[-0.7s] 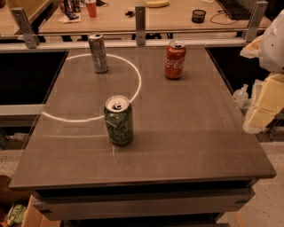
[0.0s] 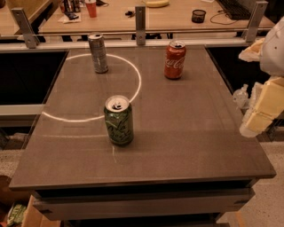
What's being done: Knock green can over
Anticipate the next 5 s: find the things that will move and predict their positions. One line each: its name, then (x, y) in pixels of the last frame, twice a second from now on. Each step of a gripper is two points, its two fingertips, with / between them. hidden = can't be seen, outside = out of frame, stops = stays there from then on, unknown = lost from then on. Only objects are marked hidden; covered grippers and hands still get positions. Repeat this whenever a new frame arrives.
robot gripper: (240, 56)/(245, 132) (224, 67)/(233, 143) (203, 78)/(213, 156) (185, 90)/(193, 172) (182, 96)/(184, 179) (181, 101)/(175, 184) (178, 115)/(158, 194) (172, 108)/(148, 180) (164, 101)/(139, 168) (155, 97)/(130, 162) (143, 95)/(118, 165)

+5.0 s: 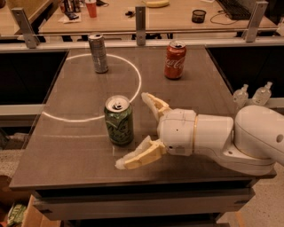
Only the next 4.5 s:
green soda can: (119, 121) (119, 121) (117, 115) (115, 101) (116, 94) (118, 88) (120, 83) (119, 86) (121, 98) (126, 114)
robot gripper: (143, 95)/(118, 165) (135, 92)/(113, 153) (132, 87)/(112, 139) (123, 93)/(111, 124) (121, 93)/(112, 116) (123, 87)/(116, 111) (126, 78)/(122, 108) (126, 73)/(130, 107) (123, 81)/(137, 112) (121, 94)/(145, 120)

